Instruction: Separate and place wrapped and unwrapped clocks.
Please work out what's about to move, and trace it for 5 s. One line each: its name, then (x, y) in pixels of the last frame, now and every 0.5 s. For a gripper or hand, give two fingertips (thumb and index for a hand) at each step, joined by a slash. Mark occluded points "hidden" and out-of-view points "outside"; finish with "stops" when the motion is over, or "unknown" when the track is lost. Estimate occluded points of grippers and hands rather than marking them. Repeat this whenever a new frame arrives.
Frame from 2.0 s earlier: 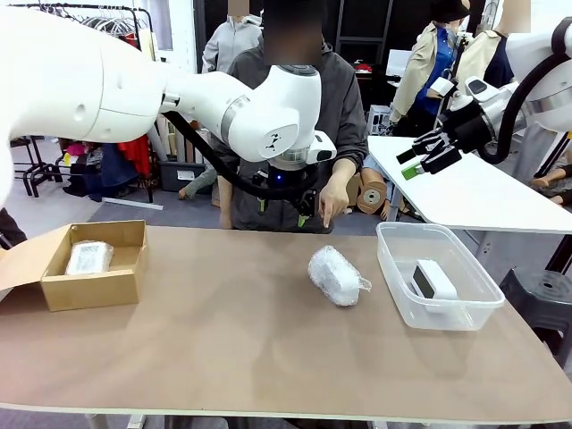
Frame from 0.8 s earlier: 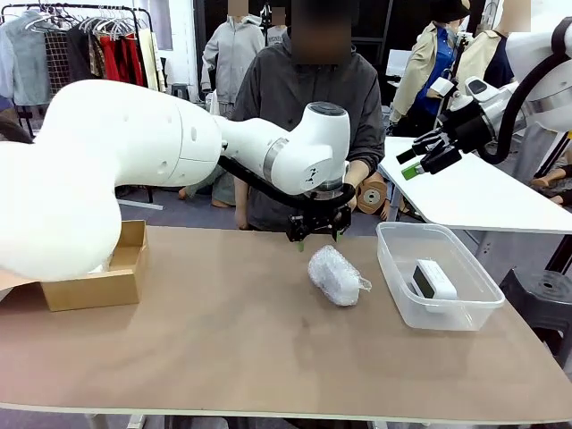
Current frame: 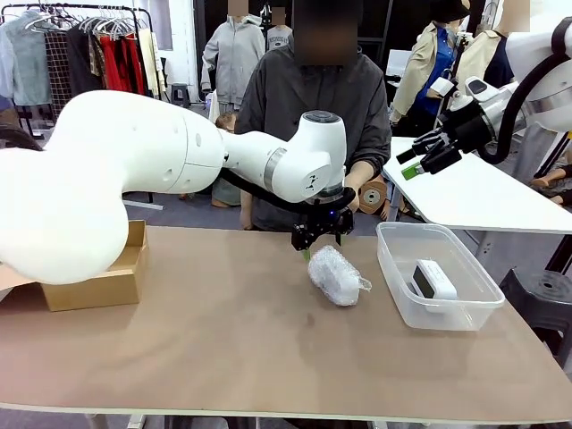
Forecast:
bubble-wrapped clock: (337, 276) (337, 276) (337, 276) (337, 276) (336, 278) (332, 277) (331, 251) (333, 214) (306, 173) (304, 150) (303, 152)
hand on the right: (337, 214)/(341, 225) (340, 215)/(344, 226) (343, 215)/(348, 226) (346, 215)/(351, 226) (347, 215)/(352, 226) (349, 214)/(354, 224) outside outside outside outside outside
robot's left gripper: (340, 245)/(309, 257) (348, 250)/(317, 262) (352, 257)/(322, 269) (353, 266)/(324, 279) (348, 276)/(328, 284) (344, 275)/(328, 282) (344, 251)/(325, 256) (349, 216)/(326, 218) (321, 172)/(297, 173) (319, 151)/(293, 151) (318, 153)/(292, 152)

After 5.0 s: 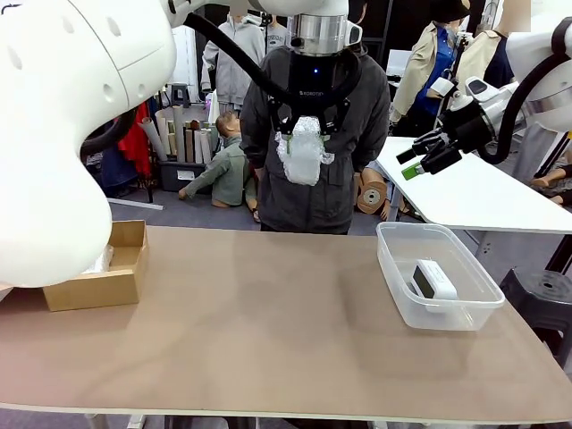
bubble-wrapped clock: (303, 152) (303, 153) (303, 153) (279, 139) (239, 115) (198, 91) (147, 70) (119, 72) (102, 93) (87, 118) (72, 143)
robot's left gripper: (318, 153)/(292, 152) (318, 153)/(292, 152) (318, 153)/(292, 152) (318, 140)/(291, 141) (280, 99)/(253, 105) (217, 91)/(193, 94) (161, 69)/(134, 70) (136, 74)/(106, 74) (135, 78)/(105, 79) (134, 80)/(104, 81) (97, 138)/(63, 135)

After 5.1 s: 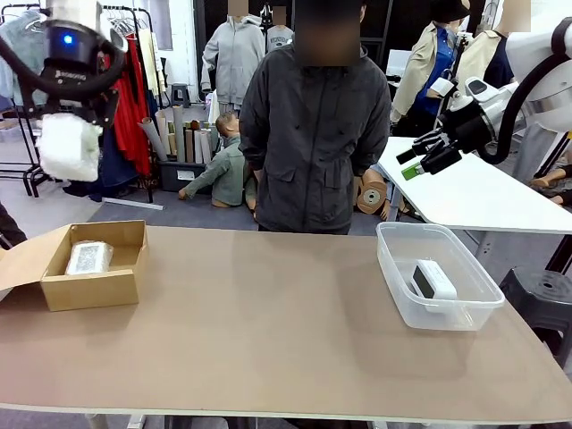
bubble-wrapped clock: (69, 147) (76, 155) (84, 166) (89, 182) (95, 194) (101, 223) (106, 245) (112, 253) (115, 255) stops
robot's left gripper: (91, 148)/(55, 145) (81, 144)/(46, 143) (100, 167)/(71, 168) (103, 180)/(76, 182) (108, 188)/(81, 190) (113, 223)/(89, 225) (116, 243)/(93, 245) (121, 249)/(100, 251) (128, 252)/(107, 254) (128, 256)/(107, 258) (131, 253)/(99, 257)

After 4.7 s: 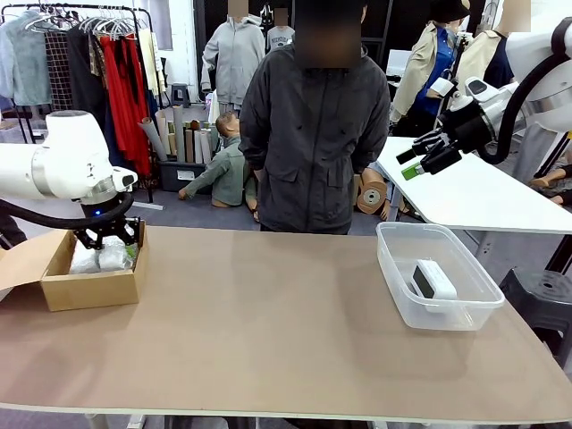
robot's left gripper: (128, 256)/(106, 259) (134, 247)/(96, 251) (135, 233)/(96, 238) (135, 230)/(97, 236) (135, 231)/(97, 236) (132, 235)/(94, 239) (121, 238)/(84, 235) (116, 229)/(90, 228) (112, 217)/(95, 220) (117, 217)/(101, 219) (132, 211)/(129, 207)

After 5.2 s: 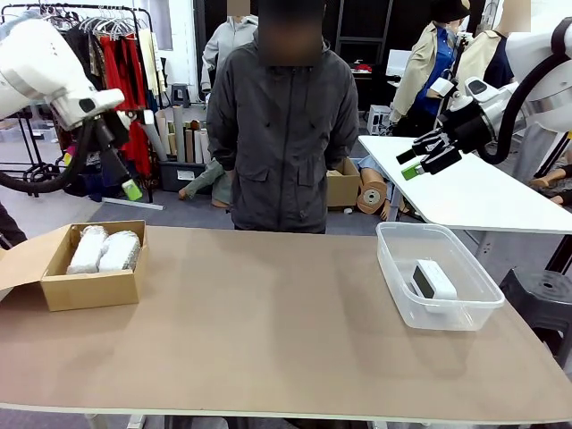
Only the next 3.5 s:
robot's left gripper: (137, 198)/(139, 192) (164, 163)/(164, 149) (155, 167)/(164, 151) stops

